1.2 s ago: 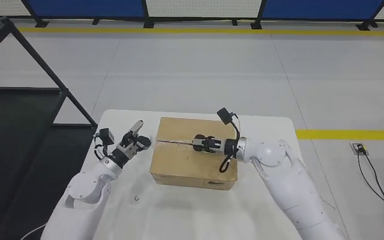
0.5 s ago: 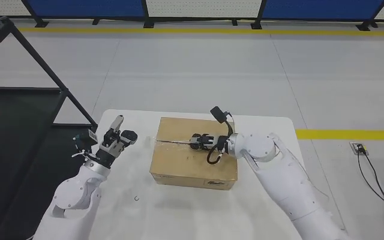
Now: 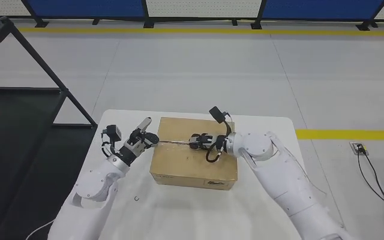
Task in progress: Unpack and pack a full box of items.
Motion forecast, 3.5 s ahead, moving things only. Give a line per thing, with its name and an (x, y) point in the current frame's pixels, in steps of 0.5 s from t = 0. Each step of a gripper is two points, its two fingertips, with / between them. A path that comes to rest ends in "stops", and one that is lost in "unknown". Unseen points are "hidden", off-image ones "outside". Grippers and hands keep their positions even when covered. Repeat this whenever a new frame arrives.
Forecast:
robot's left gripper: (155, 136)/(148, 117) (152, 139)/(146, 120) (154, 142)/(148, 122) (156, 145)/(150, 125) (156, 148)/(150, 128) (132, 136)/(118, 117) (128, 134)/(112, 115) (130, 135)/(115, 116)
robot's right gripper: (189, 139)/(189, 140) (189, 139)/(190, 139) (191, 138)/(191, 138) (191, 139)/(191, 139) (197, 136)/(197, 136) (222, 135)/(222, 136) (236, 140)/(236, 140) (241, 142)/(241, 143)

